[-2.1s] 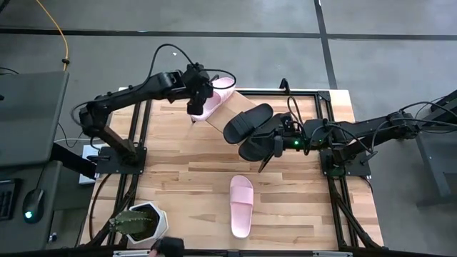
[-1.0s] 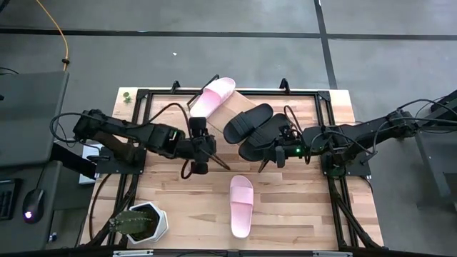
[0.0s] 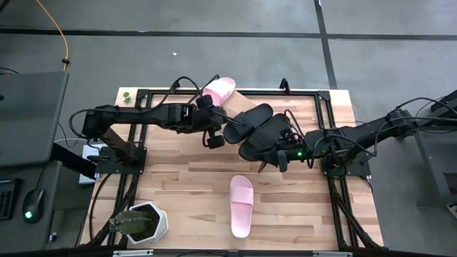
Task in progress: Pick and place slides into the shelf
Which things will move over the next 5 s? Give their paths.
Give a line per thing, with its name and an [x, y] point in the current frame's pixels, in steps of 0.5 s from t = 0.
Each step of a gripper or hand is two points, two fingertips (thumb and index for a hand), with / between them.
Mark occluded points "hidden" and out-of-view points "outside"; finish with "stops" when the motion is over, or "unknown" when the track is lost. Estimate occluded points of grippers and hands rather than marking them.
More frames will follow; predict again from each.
robot's left gripper: [223, 119]/[223, 119] [226, 113]/[226, 113] [230, 117]/[230, 117] [238, 122]/[238, 122] [238, 122]/[238, 122] [242, 112]/[243, 117] [242, 135]/[242, 142] [235, 162]/[234, 170] [234, 188]/[233, 195] [237, 196]/[235, 209] [241, 199]/[239, 211]

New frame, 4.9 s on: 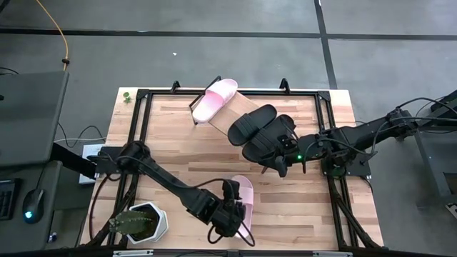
pink slide sandal: [241, 206] [241, 206] [241, 206] [241, 206] [241, 206] [241, 206] [240, 206] [238, 206] [234, 207] [229, 201] [223, 190]
robot's left gripper: [241, 199]/[239, 211] [241, 197]/[240, 208] [241, 197]/[239, 208] [242, 193]/[240, 204] [243, 189]/[242, 199] [243, 190]/[242, 199] [242, 198]/[241, 198] [236, 198]/[236, 198] [236, 193]/[236, 193] [233, 186]/[233, 186] [228, 176]/[228, 176]

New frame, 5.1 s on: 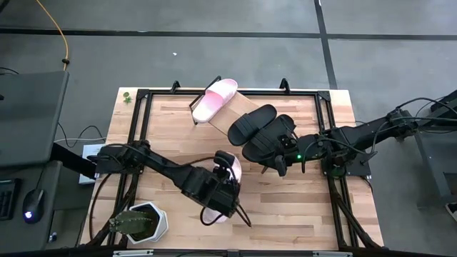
pink slide sandal: [222, 188] [227, 161] [236, 146] [231, 120] [209, 115] [188, 110] [184, 120] [196, 126] [200, 129] [207, 126] [218, 119]
robot's left gripper: [228, 174]/[228, 174] [229, 146]/[229, 146] [240, 132]/[240, 132] [235, 111]/[235, 111] [219, 104]/[219, 104] [195, 92]/[195, 92] [185, 102]/[185, 102] [199, 113]/[199, 113] [204, 112]/[204, 114] [210, 115]/[210, 115] [222, 107]/[222, 108]
robot's right gripper: [258, 163]/[260, 159] [258, 163]/[260, 159] [258, 163]/[260, 159] [259, 166]/[261, 162] [258, 161]/[261, 158] [257, 155]/[260, 152] [256, 149]/[259, 147] [255, 149]/[258, 147] [256, 146]/[258, 144] stops

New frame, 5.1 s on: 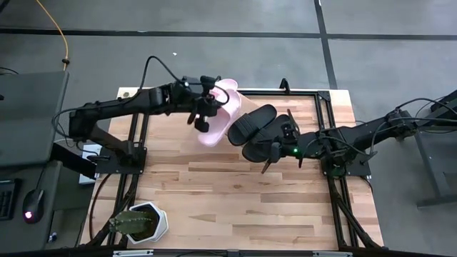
pink slide sandal: [220, 117] [224, 114] [228, 112] [230, 110] [230, 110] [229, 110] [227, 109] [227, 109] [232, 95] [236, 90] [236, 96]
human hand: outside outside outside [187, 255]/[195, 249] [192, 252]/[196, 244] [195, 248]/[194, 239] [186, 252]/[194, 240] [181, 251]/[191, 233] [182, 251]/[191, 234] [184, 252]/[193, 236] [187, 253]/[196, 240]
robot's left gripper: [224, 104]/[224, 105] [228, 97]/[228, 97] [231, 99]/[231, 99] [235, 99]/[235, 99] [236, 100]/[236, 101] [232, 93]/[232, 94] [232, 97]/[232, 99] [232, 89]/[231, 98] [233, 81]/[232, 92] [234, 76]/[234, 87] [232, 83]/[231, 91]
robot's right gripper: [254, 144]/[257, 142] [252, 149]/[255, 146] [250, 134]/[252, 133] [250, 133]/[252, 132] [250, 132]/[253, 131] stops

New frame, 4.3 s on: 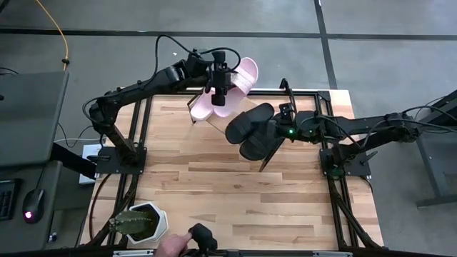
pink slide sandal: [236, 87] [236, 93] [236, 100] [237, 105] [237, 105] [236, 104] [233, 104] [229, 105] [227, 106] stops
human hand: [183, 251]/[191, 235] [186, 253]/[195, 238] [189, 254]/[199, 242] [192, 255]/[202, 244] [193, 254]/[203, 242] [193, 253]/[202, 241] [191, 253]/[199, 243] [186, 254]/[194, 245] [184, 255]/[194, 247] [182, 255]/[194, 249] outside
robot's left gripper: [237, 72]/[237, 83] [231, 81]/[231, 91] [235, 90]/[234, 98] [239, 96]/[238, 103] [240, 93]/[239, 101] [240, 93]/[239, 97] [235, 96]/[235, 97] [230, 93]/[230, 93] [228, 96]/[228, 96] [229, 100]/[228, 103] [229, 91]/[228, 102]

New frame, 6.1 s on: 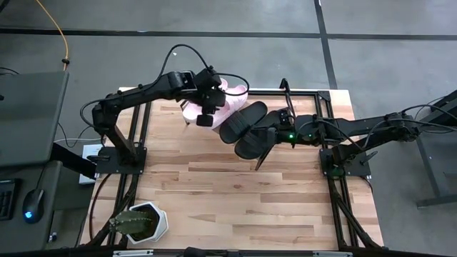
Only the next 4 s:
robot's left gripper: [220, 104]/[219, 109] [223, 108]/[223, 108] [225, 110]/[225, 110] [227, 113]/[227, 113] [229, 117]/[229, 117] [231, 119]/[231, 119] [235, 107]/[235, 107] [232, 112]/[232, 112] [217, 107]/[215, 111]
robot's right gripper: [250, 131]/[253, 130] [250, 131]/[253, 130] [250, 132]/[253, 131] [250, 134]/[253, 132] [251, 135]/[253, 133] [251, 135]/[254, 133] [251, 134]/[254, 132] [249, 129]/[250, 126] [253, 125]/[252, 121]

